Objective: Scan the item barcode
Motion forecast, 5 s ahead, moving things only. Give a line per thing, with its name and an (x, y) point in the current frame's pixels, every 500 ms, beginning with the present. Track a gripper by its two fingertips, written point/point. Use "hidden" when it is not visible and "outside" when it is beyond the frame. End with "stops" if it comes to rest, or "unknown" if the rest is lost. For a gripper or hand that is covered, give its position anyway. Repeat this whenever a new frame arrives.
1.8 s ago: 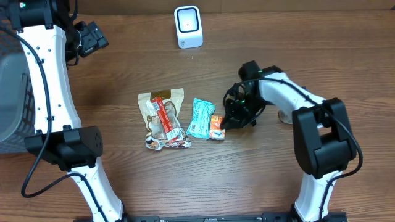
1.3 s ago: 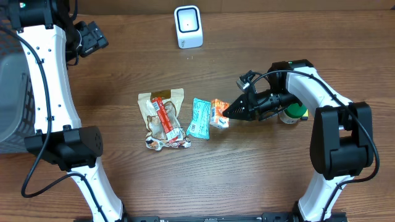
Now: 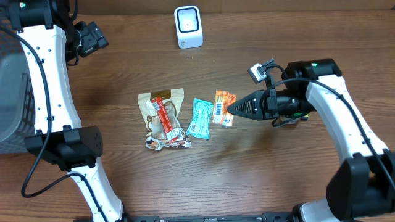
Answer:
small orange packet: (224, 109) (228, 115) (226, 111) (238, 68) (249, 25) hidden hidden (194, 12) (194, 10) hidden (267, 80)
robot's right gripper: (230, 111)/(230, 111) (235, 119)/(235, 119) (232, 111)/(232, 111) (245, 83)/(245, 83) (254, 28)/(254, 28) (213, 14)/(213, 14) (200, 1)/(200, 1) (199, 16)/(199, 16) (200, 15)/(200, 15) (236, 22)/(236, 22) (274, 80)/(275, 80)

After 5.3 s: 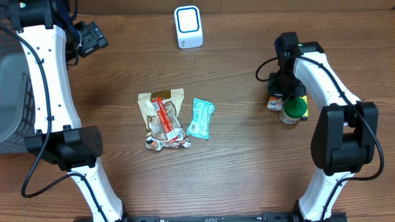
teal packet: (201, 118) (201, 118) (201, 118) (203, 119) (206, 120) (209, 121) (210, 122) (210, 122) (209, 122) (209, 123) (206, 125)
robot's right gripper: (280, 98)/(282, 98) (269, 87)/(284, 89) (217, 91)/(230, 93) (201, 105)/(214, 102) (221, 121)/(234, 120) (221, 125)/(234, 126) (218, 124)/(228, 125) (215, 123)/(229, 125) (220, 120)/(233, 122) (221, 123)/(227, 124) (219, 123)/(219, 123)

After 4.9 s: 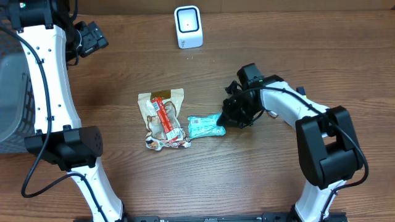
teal packet: (206, 126) (207, 121) (208, 117) (209, 91) (210, 50) (211, 9) hidden (201, 4) (197, 10) hidden hidden
robot's right gripper: (219, 125)/(219, 125) (222, 111)/(222, 111) (225, 113)/(225, 113) (220, 115)/(220, 115) (233, 70)/(233, 70) outside outside (208, 2)/(208, 2) (203, 14)/(203, 14) (198, 23)/(198, 23) (196, 25)/(196, 25)

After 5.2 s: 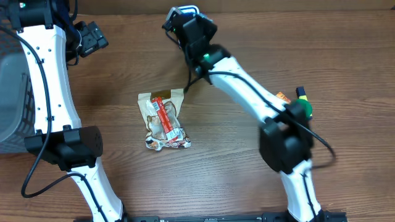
teal packet: hidden (235, 88) (265, 116) (265, 116) (265, 115) (264, 114) (264, 114) (264, 114) (264, 114) (264, 114) hidden
red stick sachet: (164, 120) (164, 120) (164, 120) (164, 120) (164, 120) (164, 120) (164, 120) (164, 120) (168, 117) (177, 106) (182, 98)
robot's right gripper: (203, 23)/(203, 23) (245, 79)/(246, 78) (269, 103)/(275, 100) (252, 93)/(263, 90) (182, 124)/(191, 119) (162, 130)/(172, 125) (168, 130)/(177, 126) (171, 136)/(179, 133) (176, 138)/(176, 138) (188, 128)/(188, 128) (211, 159)/(211, 159)

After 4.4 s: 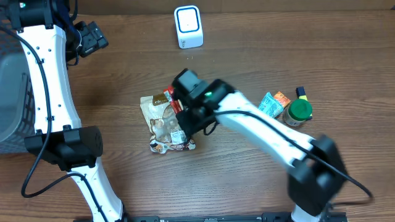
red stick sachet: (176, 108) (181, 99) (186, 91) (194, 73) (193, 16) (197, 12) (201, 24) (205, 23) (208, 13) (239, 51) (249, 99)
robot's right gripper: (187, 128)/(187, 128) (206, 154)/(206, 154) (211, 151)/(211, 151) (217, 88)/(217, 88) (215, 35)/(215, 35) (212, 28)/(212, 28) (213, 35)/(213, 35) (220, 42)/(220, 42) (215, 35)/(215, 35) (255, 81)/(255, 81) (262, 107)/(276, 105)

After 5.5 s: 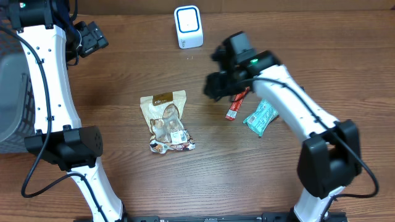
beige snack pouch: (167, 122) (167, 122) (175, 133) (178, 137) (178, 137) (177, 138) (176, 134) (175, 123) (174, 111) (172, 76) (170, 9)
robot's right gripper: (200, 92)/(215, 89) (165, 107)/(182, 98) (190, 125)/(211, 120) (183, 127)/(206, 121) (186, 138)/(207, 133) (186, 141)/(205, 136) (188, 142)/(199, 140) (189, 135)/(195, 134) (193, 112)/(198, 111) (188, 69)/(193, 67) (194, 9)/(200, 4)

